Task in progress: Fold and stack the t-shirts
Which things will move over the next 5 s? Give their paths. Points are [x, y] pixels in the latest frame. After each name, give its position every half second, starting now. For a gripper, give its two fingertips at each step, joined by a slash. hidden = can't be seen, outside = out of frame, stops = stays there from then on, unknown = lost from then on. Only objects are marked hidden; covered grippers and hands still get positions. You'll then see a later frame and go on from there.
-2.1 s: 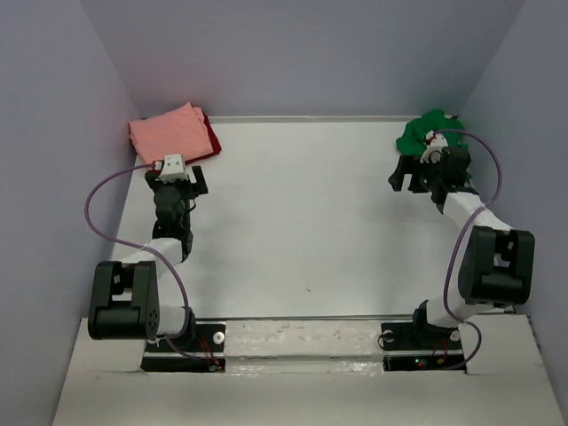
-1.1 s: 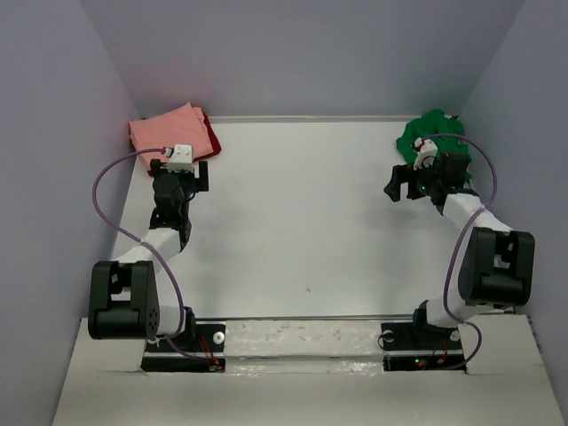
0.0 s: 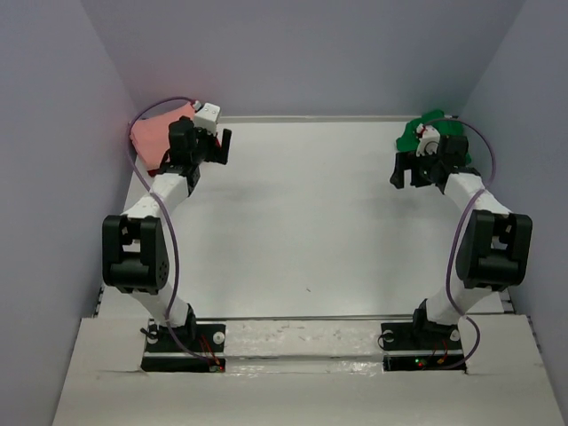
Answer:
green t-shirt: [433, 145] [433, 145] [433, 145] [432, 146] [427, 148] [404, 164] [366, 189] [343, 201] stops
robot's left gripper: [200, 137]/[227, 146] [213, 101]/[240, 112] [233, 115]/[257, 129] [228, 128]/[251, 141] [231, 130]/[249, 139] [229, 133]/[245, 141] [225, 145]/[243, 154] [222, 151]/[242, 161] [221, 152]/[244, 163] [219, 151]/[244, 163] [217, 149]/[243, 161]
robot's right gripper: [391, 179]/[416, 175] [396, 143]/[423, 139] [424, 158]/[453, 152] [440, 162]/[457, 159] [432, 166]/[432, 166] [405, 153]/[405, 153] [364, 182]/[364, 182] [323, 207]/[323, 207] [311, 196]/[321, 186] [309, 189]/[324, 172] [342, 150]/[366, 131]

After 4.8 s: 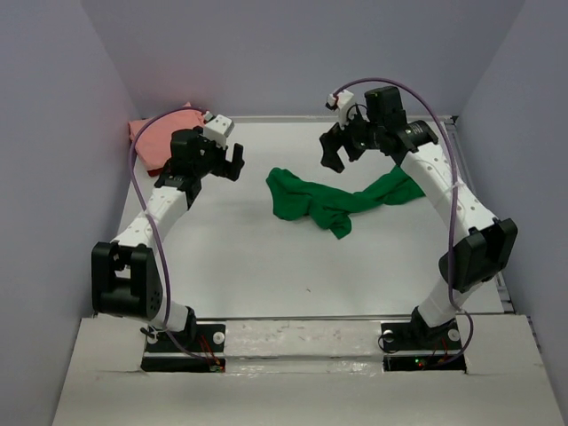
robot's left gripper: [218, 150]/[244, 162] [216, 149]/[242, 159] [216, 152]/[242, 163] [219, 157]/[243, 169] [231, 160]/[254, 175] [259, 162]/[279, 178] [229, 153]/[254, 167] [213, 158]/[239, 171] [219, 157]/[244, 167] stops
robot's right gripper: [322, 162]/[341, 140] [366, 165]/[392, 152] [372, 175]/[400, 163] [377, 182]/[405, 170] [386, 188]/[414, 178] [391, 188]/[419, 180] [378, 189]/[403, 180] [346, 197]/[362, 184] [326, 189]/[343, 173] [287, 205]/[298, 184] [295, 229]/[303, 209]

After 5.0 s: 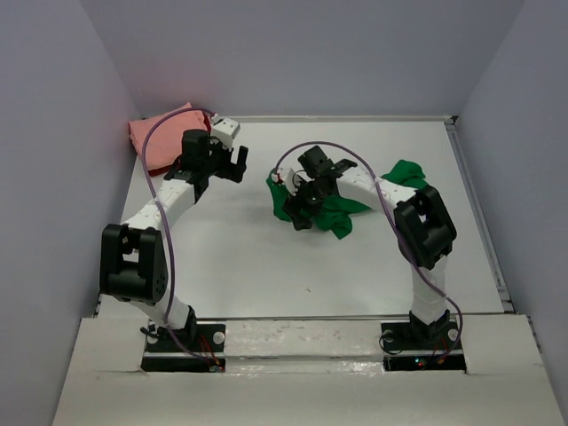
green t-shirt: [343, 197] [343, 198] [344, 198] [346, 199] [341, 192] [323, 181] [350, 165] [383, 171] [391, 172] stops
robot's left gripper: [221, 156]/[246, 167] [221, 155]/[246, 166] [222, 154]/[247, 165] [223, 154]/[248, 165] [224, 155]/[248, 166] [225, 155]/[249, 166] [225, 153]/[249, 165] [226, 153]/[250, 165] [230, 154]/[253, 166] [232, 155]/[255, 167] [280, 137]/[300, 153]
robot's right gripper: [295, 229]/[304, 209] [301, 217]/[307, 204] [307, 224]/[312, 211] [313, 220]/[313, 220] [307, 209]/[307, 209] [284, 148]/[284, 148] [362, 105]/[362, 105] [401, 141]/[401, 141] [398, 166]/[398, 166] [411, 181]/[429, 171] [408, 143]/[440, 135]

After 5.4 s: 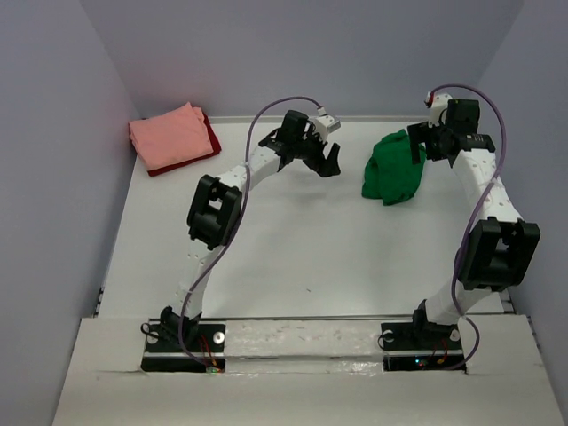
green t-shirt: [393, 169] [393, 169] [393, 169] [393, 169] [392, 169] [383, 171] [375, 174] [374, 181] [374, 182] [373, 182] [360, 191]
robot's left gripper: [325, 159]/[340, 172] [355, 177]/[368, 190] [364, 185]/[376, 199] [359, 185]/[374, 199] [349, 188]/[364, 203] [339, 146]/[357, 163] [330, 164]/[347, 180] [332, 162]/[349, 178] [285, 152]/[305, 165] [272, 162]/[292, 175] [253, 151]/[275, 162]
robot's right gripper: [414, 154]/[445, 147] [410, 158]/[441, 151] [404, 165]/[433, 158] [392, 177]/[418, 170] [386, 198]/[410, 193] [376, 188]/[398, 185] [346, 210]/[364, 203] [353, 209]/[373, 201] [358, 183]/[379, 173] [371, 189]/[394, 181] [359, 202]/[379, 192]

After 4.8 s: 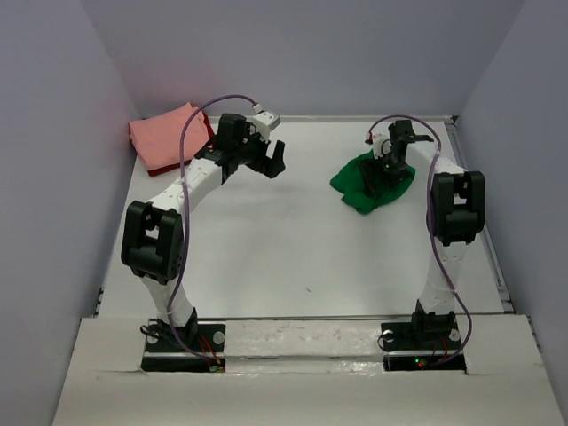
green t-shirt: [373, 182] [342, 205] [334, 216] [334, 216] [334, 216] [332, 217] [331, 219] [331, 218] [331, 217] stops
robot's left gripper: [263, 155]/[284, 167] [252, 150]/[273, 162] [253, 151]/[274, 162] [249, 150]/[271, 161] [248, 153]/[270, 163] [251, 157]/[272, 168] stops
robot's right gripper: [366, 195]/[388, 186] [341, 220]/[358, 207] [334, 215]/[350, 199] [326, 195]/[341, 178] [326, 226]/[337, 208] [321, 241]/[331, 220] [312, 243]/[320, 221] [305, 244]/[312, 222] [309, 253]/[316, 232] [310, 252]/[317, 231] [312, 249]/[318, 231]

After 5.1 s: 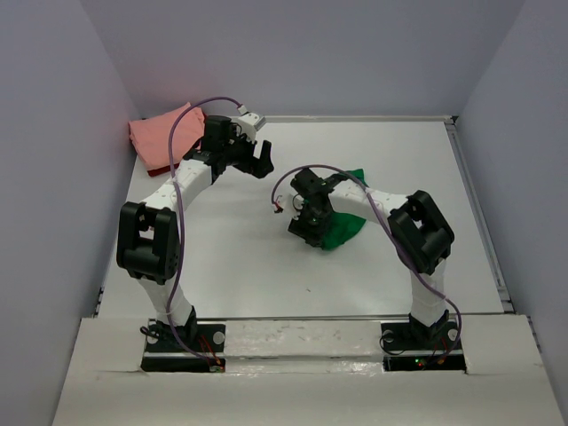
green t-shirt: [331, 213] [332, 213] [331, 211] [333, 208] [343, 204] [361, 202] [377, 201] [385, 201] stops
robot's left gripper: [253, 157]/[274, 168] [254, 157]/[274, 168] [255, 157]/[275, 169] [256, 158]/[277, 169] [263, 158]/[284, 171] [265, 159]/[285, 172] [279, 164]/[298, 179] [303, 188]/[319, 205] [307, 191]/[322, 208] [316, 209]/[328, 224] [317, 211]/[327, 224]
robot's right gripper: [313, 245]/[317, 232] [316, 238]/[316, 238] [318, 201]/[318, 201] [347, 176]/[347, 175] [397, 165]/[397, 164] [436, 181]/[436, 181] [453, 197]/[454, 197] [445, 196]/[460, 189] [434, 172]/[464, 163] [420, 150]/[451, 141] [415, 151]/[445, 143]

